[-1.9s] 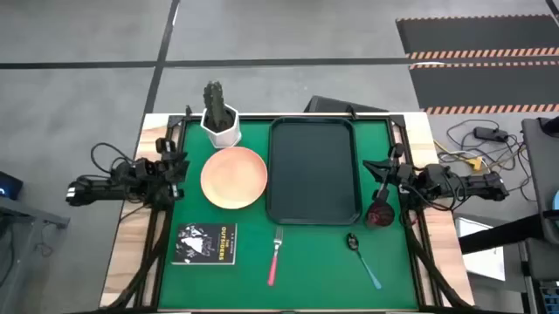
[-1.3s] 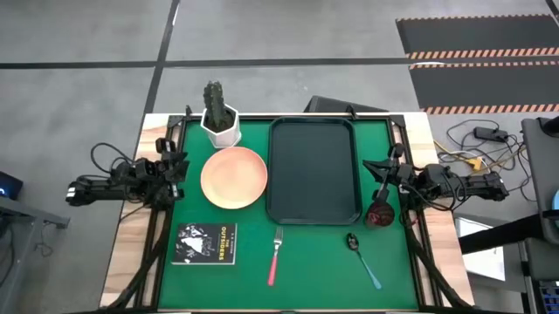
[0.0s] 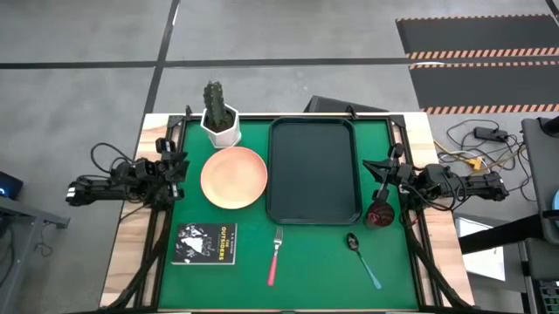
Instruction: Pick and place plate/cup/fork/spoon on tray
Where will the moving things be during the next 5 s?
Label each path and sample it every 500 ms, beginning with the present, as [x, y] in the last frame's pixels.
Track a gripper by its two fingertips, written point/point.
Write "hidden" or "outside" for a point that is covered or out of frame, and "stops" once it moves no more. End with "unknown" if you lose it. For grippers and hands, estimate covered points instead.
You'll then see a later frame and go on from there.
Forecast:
left gripper: [188, 154]/[190, 162] [188, 154]/[190, 162] [188, 154]/[190, 162] [188, 154]/[190, 162] [186, 153]/[187, 162] [192, 153]/[192, 161] [209, 154]/[207, 162] [254, 178]/[252, 185] [260, 201]/[259, 210] [237, 204]/[237, 216] [234, 202]/[236, 218]
right gripper: [362, 160]/[363, 164] [362, 160]/[363, 164] [362, 160]/[363, 164] [362, 160]/[363, 163] [365, 158]/[365, 162] [372, 156]/[372, 159] [381, 154]/[380, 157] stops

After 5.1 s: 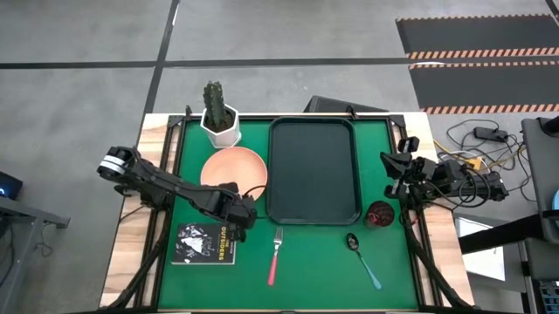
peach plate: [234, 178] [234, 178] [234, 178] [254, 176] [274, 174] [294, 172] [297, 162] [300, 151] [300, 147] stops
left gripper: [234, 201]/[237, 218] [236, 200]/[239, 215] [234, 201]/[236, 208] [249, 199]/[250, 205] [263, 197]/[265, 202] [278, 194]/[279, 199] [284, 183]/[286, 187] [290, 172]/[292, 176] [292, 167]/[294, 172] stops
right gripper: [381, 152]/[380, 155] [380, 150]/[379, 154] [380, 150]/[379, 154] [382, 151]/[381, 154] [384, 151]/[384, 155] [386, 152]/[386, 155] [390, 159]/[391, 162] [395, 165]/[396, 169] stops

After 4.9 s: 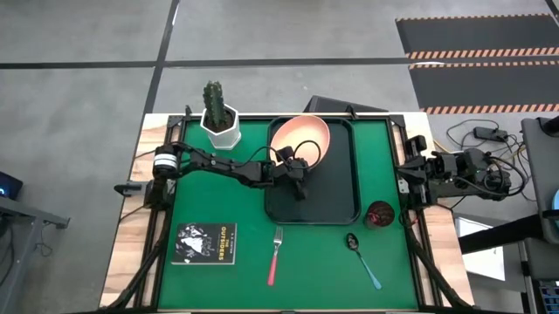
left gripper: [293, 166]/[294, 170] [293, 166]/[294, 170] [291, 162]/[297, 176] [293, 160]/[301, 175] [304, 167]/[305, 181] [290, 181]/[292, 194] [264, 186]/[265, 199] [265, 183]/[265, 191] stops
right gripper: [395, 167]/[396, 170] [393, 167]/[394, 170] [392, 167]/[393, 170] [392, 167]/[392, 171] [385, 171]/[386, 174] [366, 186]/[367, 189] [354, 188]/[355, 191] [347, 197]/[349, 201] [355, 200]/[358, 209] [362, 202]/[367, 218] [367, 204]/[373, 223]

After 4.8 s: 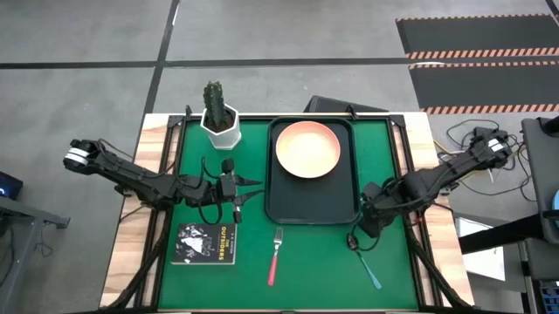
dark red cup: hidden hidden hidden hidden hidden hidden [355, 188] [318, 174] hidden hidden hidden
left gripper: [263, 182]/[265, 190] [263, 182]/[265, 190] [263, 182]/[265, 190] [263, 182]/[265, 190] [263, 182]/[265, 190] [263, 182]/[265, 189] [262, 181]/[265, 188] [256, 174]/[259, 181] stops
right gripper: [367, 204]/[372, 222] [368, 204]/[375, 224] [370, 204]/[377, 225] [371, 205]/[378, 225] [372, 206]/[379, 225] [364, 196]/[371, 215] [350, 181]/[356, 200] [315, 168]/[319, 188] [301, 177]/[305, 196] [288, 185]/[292, 204] [282, 186]/[287, 210]

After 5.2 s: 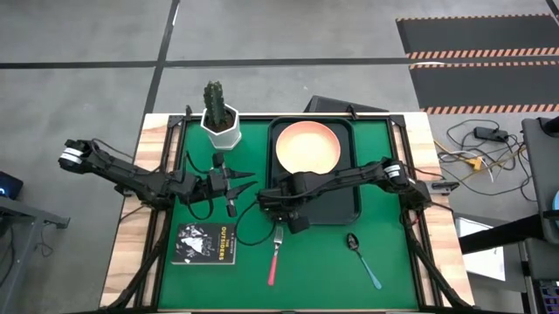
spoon with blue handle: [362, 259] [362, 259] [362, 259] [362, 259] [362, 259] [362, 259] [362, 259] [362, 259] [362, 259] [362, 253] [349, 220]
right gripper: [281, 185]/[287, 211] [289, 186]/[293, 211] [312, 197]/[313, 206] [299, 199]/[300, 203] [291, 200]/[292, 205] [310, 204]/[311, 210] [341, 229]/[347, 239] [355, 249]/[364, 255] [359, 255]/[362, 257] [356, 249]/[359, 252] [344, 216]/[346, 220]

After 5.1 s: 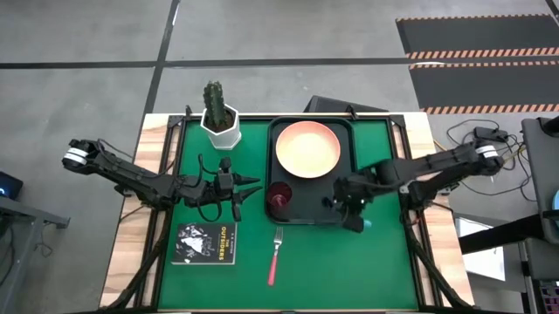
spoon with blue handle: [346, 212] [347, 200] [346, 194] [346, 188] [342, 185] [335, 184] [331, 185] [327, 185] stops
left gripper: [260, 179]/[262, 187] [260, 179]/[262, 187] [260, 179]/[262, 187] [260, 179]/[262, 187] [260, 179]/[262, 187] [260, 179]/[262, 187] [260, 179]/[262, 187] [260, 179]/[262, 187] [260, 179]/[262, 187] [261, 188]/[263, 195] [248, 229]/[247, 235]
right gripper: [341, 208]/[343, 212] [341, 195]/[342, 200] [341, 190]/[342, 194] [341, 185]/[342, 189] [338, 183]/[339, 186] [331, 182]/[332, 186] [327, 182]/[328, 186] [323, 183]/[324, 187] [321, 181]/[322, 190] [320, 178]/[321, 188] [321, 173]/[322, 183]

